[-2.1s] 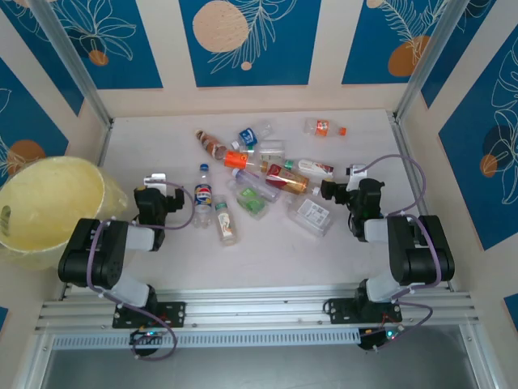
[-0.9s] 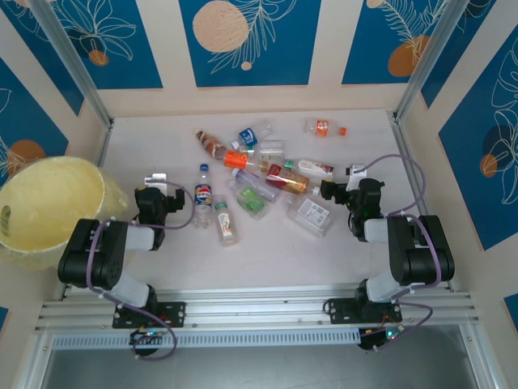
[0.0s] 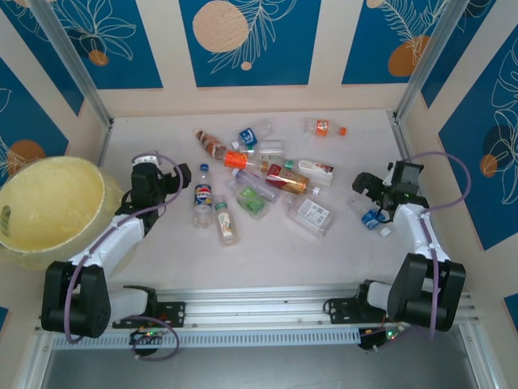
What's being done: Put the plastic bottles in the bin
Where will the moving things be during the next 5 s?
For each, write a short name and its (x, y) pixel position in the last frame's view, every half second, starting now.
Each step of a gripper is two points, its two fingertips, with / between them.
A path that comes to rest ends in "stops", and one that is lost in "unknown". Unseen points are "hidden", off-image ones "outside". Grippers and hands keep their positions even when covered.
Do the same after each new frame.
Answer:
clear square bottle with white label: (308, 214) (308, 214) (308, 214) (308, 214) (308, 214) (308, 214) (297, 209) (277, 202) (264, 196) (259, 193) (226, 146)
clear bottle with blue label and white cap: (369, 216) (369, 216) (371, 215) (372, 221) (375, 234) (376, 238) (374, 236) stops
robot's left gripper: (158, 177)/(184, 168) (157, 184)/(182, 174) (151, 188)/(176, 176) (149, 192)/(173, 179) (147, 193)/(172, 179) (148, 195)/(171, 181) (157, 193)/(179, 180) (216, 175)/(233, 173) (244, 179)/(259, 180) (248, 183)/(256, 184) (209, 139)/(223, 143)
robot's right gripper: (359, 182)/(383, 196) (349, 198)/(376, 205) (348, 199)/(372, 203) (341, 202)/(368, 204) (326, 191)/(352, 186) (307, 220)/(327, 205) (308, 224)/(322, 206) (281, 214)/(294, 194) (261, 208)/(274, 187) (256, 207)/(270, 183) (280, 187)/(302, 164)

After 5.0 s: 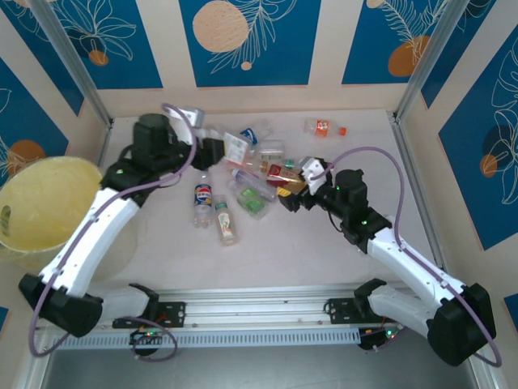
Pepsi bottle with blue cap: (203, 196) (203, 196) (203, 196) (203, 196) (203, 196) (203, 196) (203, 196) (203, 196) (203, 196) (196, 185) (185, 167)
robot's left gripper: (210, 141)/(224, 144) (80, 117)/(106, 111) (38, 181)/(56, 167) (82, 219)/(89, 203) (75, 215)/(84, 188) (51, 193)/(65, 161) (117, 137)/(152, 124) (183, 166)/(212, 164) (191, 185)/(215, 183) (195, 192)/(210, 191) (188, 170)/(201, 168)
robot's right gripper: (279, 188)/(302, 165) (294, 174)/(321, 162) (291, 170)/(318, 157) (284, 175)/(309, 160) (277, 181)/(301, 164) (280, 178)/(305, 163) (294, 169)/(320, 163) (294, 168)/(320, 163) (294, 172)/(320, 167) (292, 174)/(318, 168) (289, 174)/(315, 167)

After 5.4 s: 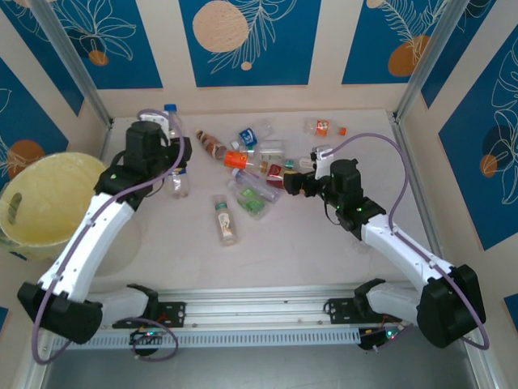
Pepsi bottle with blue cap: (176, 152) (132, 135) (48, 151) (33, 182) (36, 210) hidden hidden hidden hidden (71, 224) (71, 224)
robot's left gripper: (171, 143)/(184, 142) (125, 117)/(142, 117) (11, 135)/(29, 126) (16, 188)/(29, 179) (25, 220)/(36, 207) (21, 228)/(43, 199) (30, 203)/(56, 172) (76, 149)/(104, 128) (149, 130)/(174, 124) (176, 137)/(196, 136) (175, 137)/(196, 135)
robot's right gripper: (287, 172)/(313, 165) (284, 173)/(310, 165) (282, 172)/(307, 164) (280, 170)/(306, 161) (277, 168)/(302, 158) (276, 170)/(302, 160) (283, 168)/(309, 161) (333, 175)/(360, 184) (364, 213)/(385, 235) (355, 224)/(371, 246) (353, 224)/(367, 243)

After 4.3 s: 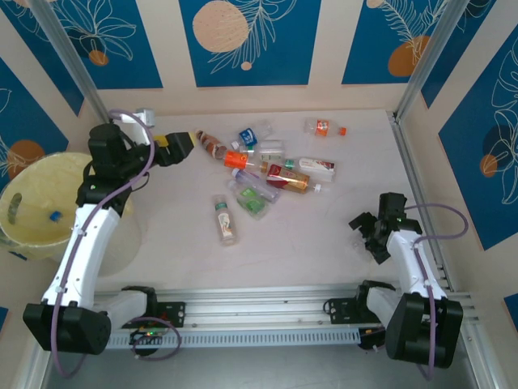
clear bottle with blue label and white cap: (371, 232) (366, 228) (365, 225) (342, 209) (299, 186) (266, 177) (259, 180) (254, 180) (242, 178) (213, 161) (155, 143)
robot's left gripper: (173, 137)/(193, 136) (176, 137)/(196, 136) (177, 138)/(197, 136) (192, 146)/(210, 141) (233, 161)/(250, 159) (250, 156)/(263, 158) (256, 154)/(262, 155) (256, 154)/(258, 155) (233, 150)/(238, 151) (204, 135)/(211, 136) (134, 112)/(144, 111)
robot's right gripper: (357, 228)/(374, 251) (354, 224)/(369, 244) (356, 227)/(366, 243) (333, 204)/(345, 213) (285, 196)/(295, 194) (255, 191)/(263, 186) (252, 196)/(259, 191) (249, 198)/(259, 191) (274, 179)/(297, 174) (300, 175)/(325, 182) (301, 176)/(325, 186)

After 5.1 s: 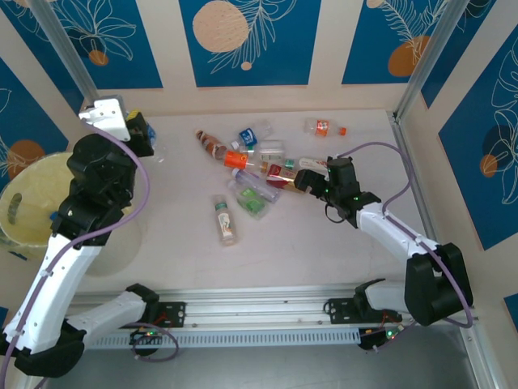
clear bottle with blue label and white cap: (142, 139) (69, 154) hidden (74, 195) (70, 203) (67, 210) stops
robot's left gripper: (122, 113)/(132, 111) (35, 135)/(45, 129) (38, 181)/(44, 174) (54, 197)/(63, 178) (42, 195)/(58, 163) (49, 167)/(73, 139) (129, 127)/(166, 120) (186, 160)/(219, 161) (215, 207)/(243, 207) (214, 227)/(240, 225) (224, 229)/(239, 228)

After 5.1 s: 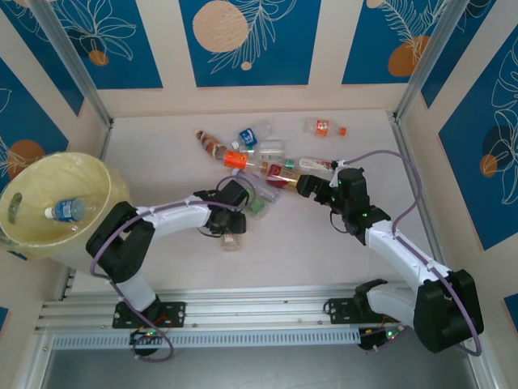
small clear bottle with green band: (230, 225) (227, 217) (225, 190) hidden hidden hidden (29, 199) (30, 215) hidden hidden hidden
robot's left gripper: (225, 228)/(239, 228) (222, 219)/(236, 220) (221, 188)/(236, 190) (202, 159)/(220, 162) (155, 137)/(177, 138) (76, 148)/(99, 142) (26, 202)/(43, 186) (24, 227)/(49, 197) (35, 221)/(63, 191) (59, 194)/(87, 166) (116, 158)/(144, 143)
robot's right gripper: (301, 179)/(325, 186) (284, 185)/(306, 176) (280, 186)/(301, 175) (279, 186)/(300, 174) (278, 186)/(299, 175) (277, 185)/(298, 173) (272, 185)/(292, 174) (271, 185)/(290, 173) (269, 185)/(289, 173) (272, 186)/(294, 177) (290, 178)/(314, 176)

